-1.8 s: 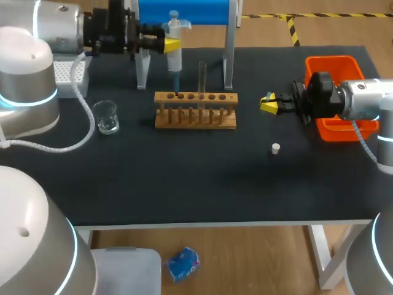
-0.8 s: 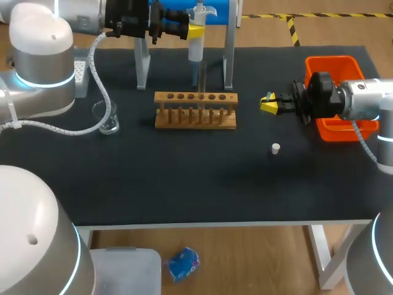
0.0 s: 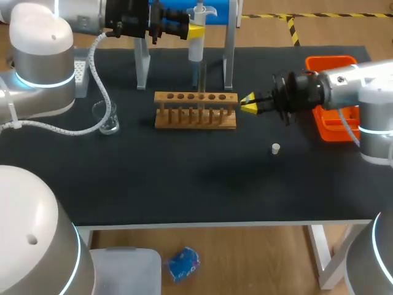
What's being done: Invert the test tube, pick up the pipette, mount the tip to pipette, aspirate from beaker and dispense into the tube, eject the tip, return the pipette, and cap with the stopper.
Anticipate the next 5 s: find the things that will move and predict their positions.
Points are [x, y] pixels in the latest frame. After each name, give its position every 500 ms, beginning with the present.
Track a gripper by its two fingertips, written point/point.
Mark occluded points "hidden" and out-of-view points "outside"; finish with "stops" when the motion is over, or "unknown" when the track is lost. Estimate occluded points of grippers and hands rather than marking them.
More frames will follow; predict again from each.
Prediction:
translucent blue pipette tip: [247, 105] [221, 110] [206, 108] [203, 104] [200, 101] [199, 100] stops
robot's right gripper: [239, 108]/[238, 106] [214, 111]/[214, 109] [200, 108]/[200, 106] [198, 104]/[197, 102] [194, 102]/[193, 101] [194, 102]/[194, 100] [193, 99]/[193, 97] [194, 101]/[194, 99] [191, 98]/[190, 96] stops

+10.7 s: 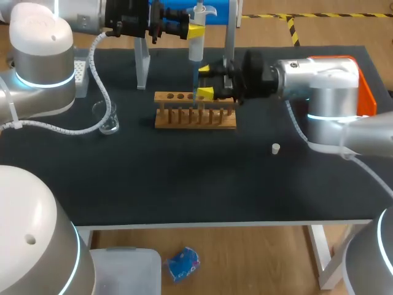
white and blue pipette: [196, 36] [196, 36] [196, 36] [196, 36] [179, 32] [134, 33] [101, 43] [93, 52] stops
translucent blue pipette tip: [195, 92] [195, 92] [195, 92] [195, 92] [178, 89] [140, 87] [113, 93] [106, 100] stops
robot's left gripper: [204, 22]/[205, 28] [204, 22]/[205, 28] [204, 22]/[205, 28] [204, 22]/[205, 28] [191, 17]/[192, 24] [139, 15]/[139, 22] [95, 25]/[94, 32] [95, 34]/[94, 41] stops
robot's right gripper: [195, 90]/[193, 76] [214, 114]/[210, 88] [226, 127]/[222, 101] [226, 128]/[222, 101] [226, 128]/[222, 101] [226, 128]/[222, 101] [226, 128]/[222, 101] [226, 128]/[222, 101] [226, 128]/[222, 101] [225, 126]/[222, 100] [189, 127]/[189, 100]

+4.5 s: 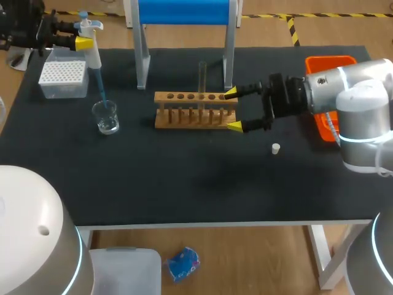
white and blue pipette: [92, 51] [92, 51] [92, 51] [92, 51] [92, 51] [92, 51] [93, 54] [94, 59] [96, 64] [96, 68] [95, 71]
translucent blue pipette tip: [104, 100] [104, 100] [104, 100] [104, 100] [104, 100] [104, 100] [105, 102] [106, 106] [108, 110] [107, 113] [107, 115]
robot's left gripper: [95, 34]/[93, 40] [95, 34]/[93, 40] [95, 34]/[93, 40] [95, 34]/[93, 40] [95, 34]/[93, 40] [95, 34]/[93, 40] [98, 35]/[96, 41] [99, 43]/[98, 50] [100, 50]/[99, 56] [99, 53]/[98, 59] [99, 56]/[98, 63]
robot's right gripper: [225, 126]/[222, 100] [189, 127]/[189, 100] [149, 132]/[154, 106] [130, 134]/[138, 110] [118, 135]/[127, 112] [114, 136]/[123, 114] stops

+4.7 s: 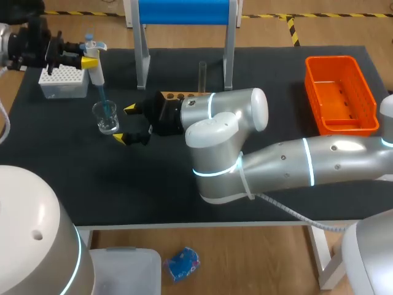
robot's right gripper: [113, 136]/[123, 114] [113, 137]/[123, 114] [113, 137]/[123, 114] [113, 136]/[123, 114] [106, 113]/[116, 87] [112, 70]/[121, 42] [102, 58]/[108, 35] [102, 55]/[104, 40] [91, 41]/[91, 41] [80, 40]/[80, 40] [83, 40]/[83, 40]

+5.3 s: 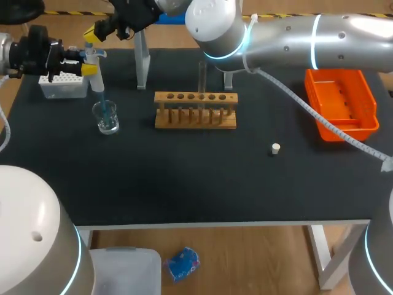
robot's right gripper: [84, 40]/[84, 40] [84, 43]/[84, 43] [85, 48]/[85, 47] [86, 49]/[86, 49] [83, 41]/[83, 41] [88, 41]/[90, 29] [128, 42]/[131, 19] [192, 47]/[193, 23] [234, 69]/[235, 47] [223, 76]/[225, 53] [219, 74]/[221, 51]

